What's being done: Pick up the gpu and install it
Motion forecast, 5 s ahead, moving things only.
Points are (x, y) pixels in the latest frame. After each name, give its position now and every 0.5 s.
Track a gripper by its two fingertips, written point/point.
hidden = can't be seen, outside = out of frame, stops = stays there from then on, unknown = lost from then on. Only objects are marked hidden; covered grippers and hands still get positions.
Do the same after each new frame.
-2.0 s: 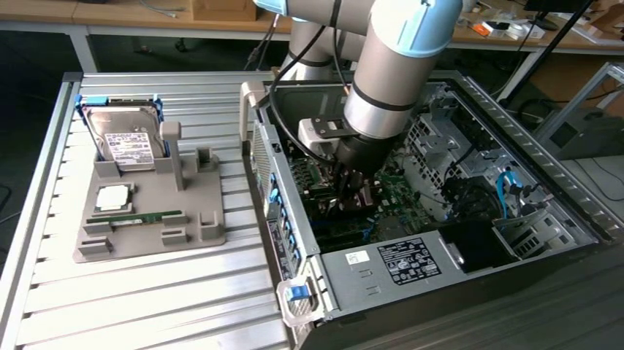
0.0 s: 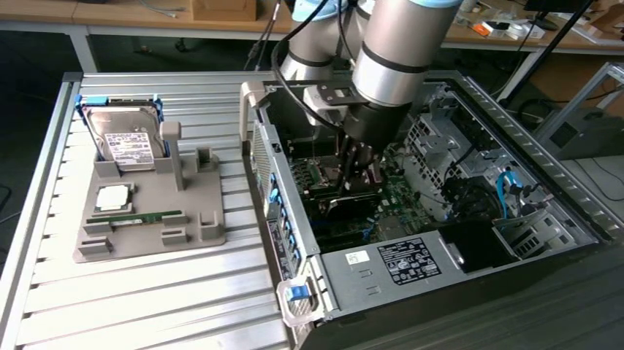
gripper: (340, 185)/(344, 194) (348, 188)/(348, 189) (358, 187)/(358, 187) (370, 186)/(370, 186) (381, 185)/(381, 185) (388, 184)/(388, 184) (388, 184)/(388, 184) (388, 184)/(388, 184) (376, 186)/(377, 186) (364, 188)/(364, 188) (343, 191)/(343, 191)

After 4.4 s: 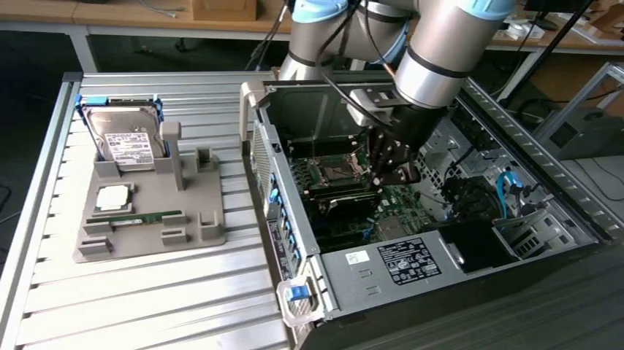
gripper: (368, 187)/(368, 187) (347, 190)/(347, 191) (334, 193)/(334, 193) (325, 195)/(325, 195) (324, 196)/(324, 196) (323, 197)/(323, 197) (322, 197)/(322, 198) (321, 198)/(321, 198) (320, 199)/(320, 199) (317, 200)/(317, 201) (316, 202)/(316, 202)

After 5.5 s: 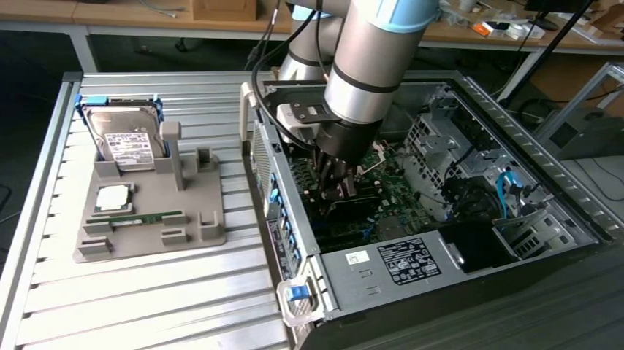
gripper: (317, 202)/(317, 202) (317, 202)/(318, 203) (317, 203)/(318, 204) (317, 204)/(318, 204) (318, 200)/(319, 201) (320, 196)/(320, 196) (316, 196)/(316, 196) (312, 197)/(312, 197) (311, 195)/(311, 195) (310, 192)/(310, 192) (300, 193)/(300, 193)

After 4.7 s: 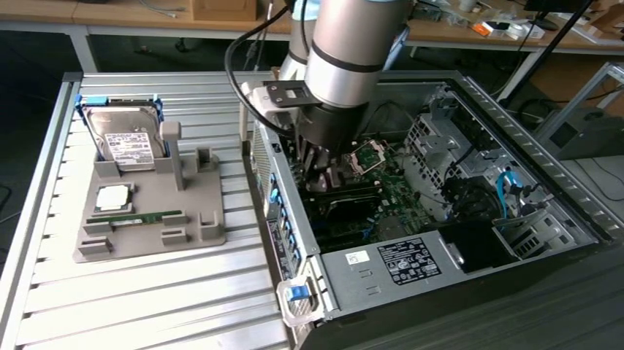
gripper: (305, 192)/(305, 193) (298, 193)/(298, 194) (294, 194)/(294, 194) (294, 195)/(294, 195) (296, 196)/(296, 196) (302, 197)/(302, 197) (308, 197)/(308, 197) (314, 197)/(314, 197) (317, 197)/(317, 197) stops

